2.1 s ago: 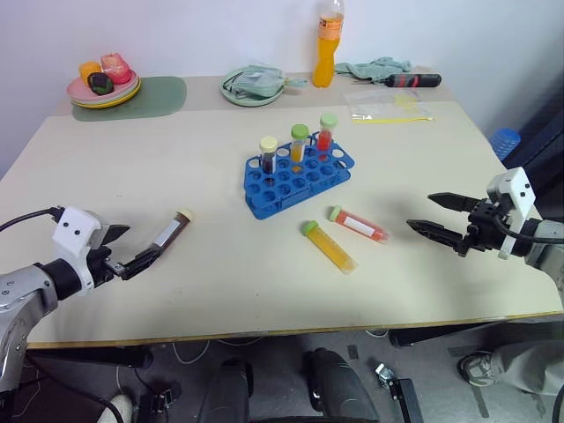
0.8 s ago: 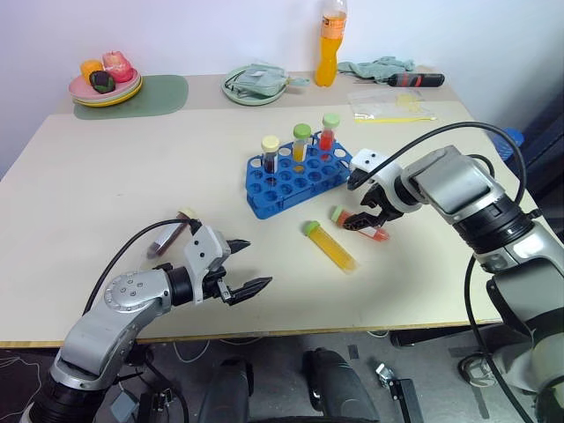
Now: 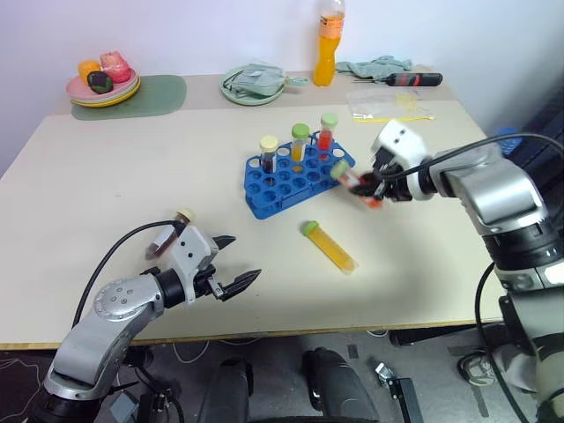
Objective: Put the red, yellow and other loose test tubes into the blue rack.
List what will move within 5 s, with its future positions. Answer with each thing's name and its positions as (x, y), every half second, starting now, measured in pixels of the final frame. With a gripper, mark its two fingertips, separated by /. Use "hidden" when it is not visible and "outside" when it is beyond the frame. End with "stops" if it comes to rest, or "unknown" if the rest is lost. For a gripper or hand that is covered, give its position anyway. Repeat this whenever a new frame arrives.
red test tube with green cap: (357, 184) (349, 146) (343, 138) (340, 136) (339, 135) (339, 135) (337, 145) (335, 155) (335, 155) (340, 155) hidden
yellow test tube with green cap: (329, 247) (327, 246) (324, 246) (323, 246) (323, 246) (323, 246) (325, 246) (325, 246) (324, 246) (330, 244) (318, 177)
left gripper: (236, 238)/(262, 270) (235, 227)/(261, 258) (238, 216)/(263, 247) (238, 214)/(264, 245) (239, 216)/(266, 246) (239, 216)/(266, 246) (237, 214)/(264, 244) (227, 215)/(253, 246) (217, 223)/(242, 256) (224, 231)/(246, 266) (227, 224)/(251, 257)
right gripper: (362, 177)/(349, 189) (357, 141)/(341, 147) (353, 136)/(336, 135) (351, 133)/(333, 131) (350, 133)/(332, 130) (349, 133)/(331, 130) (350, 137)/(325, 138) (350, 159)/(322, 173) (341, 202)/(323, 225) (333, 220)/(315, 239) (324, 159)/(305, 168)

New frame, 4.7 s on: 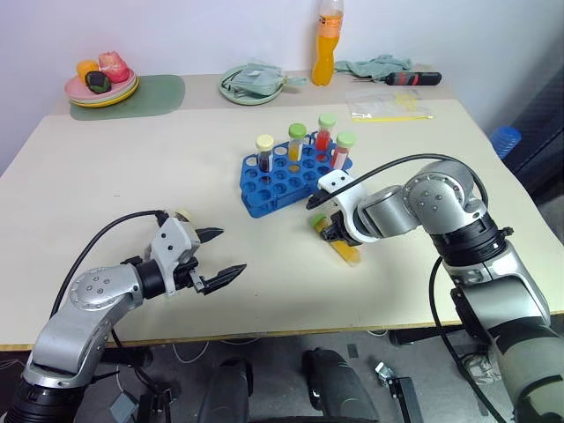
yellow test tube with green cap: (335, 240) (308, 136) (309, 144) (308, 148) (307, 153) (307, 165) (303, 168) (306, 167) (309, 167) (313, 168) (317, 168)
dark brown test tube with cream cap: (167, 234) hidden hidden hidden hidden hidden (160, 240) (164, 238) (165, 231) (214, 199) (275, 161)
left gripper: (225, 230)/(248, 264) (228, 220)/(253, 253) (229, 218)/(255, 250) (228, 216)/(254, 247) (227, 214)/(253, 246) (212, 209)/(240, 238) (169, 216)/(195, 238) (162, 221)/(185, 245) (158, 221)/(174, 238) (206, 193)/(222, 205) (268, 159)/(284, 166)
right gripper: (334, 220)/(321, 235) (318, 119)/(294, 123) (320, 131)/(299, 133) (317, 137)/(298, 139) (316, 143)/(298, 143) (313, 139)/(286, 152) (309, 175)/(294, 208) (296, 212)/(291, 252) (290, 220)/(287, 261) (310, 208)/(299, 239) (336, 192)/(316, 212)

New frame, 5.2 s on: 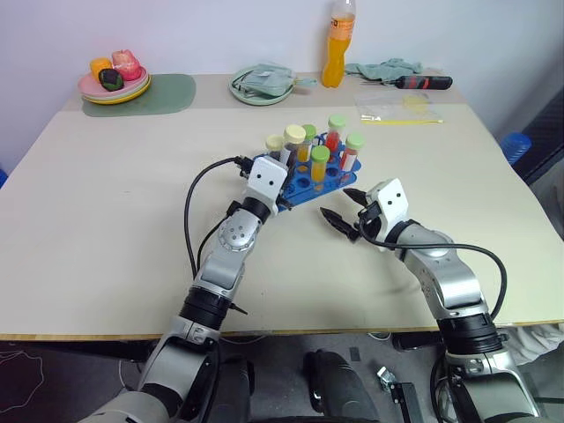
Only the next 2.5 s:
dark brown test tube with cream cap: (288, 155) (293, 158) (297, 160) (297, 163) stops
left gripper: (281, 154)/(297, 160) (285, 156)/(301, 162) (289, 159)/(306, 165) (290, 161)/(306, 167) (287, 162)/(304, 168) (285, 164)/(302, 170)
right gripper: (343, 189)/(320, 208) (338, 192)/(316, 211) (334, 195)/(313, 214) (331, 197)/(311, 217) (331, 200)/(311, 220) (329, 201)/(309, 220)

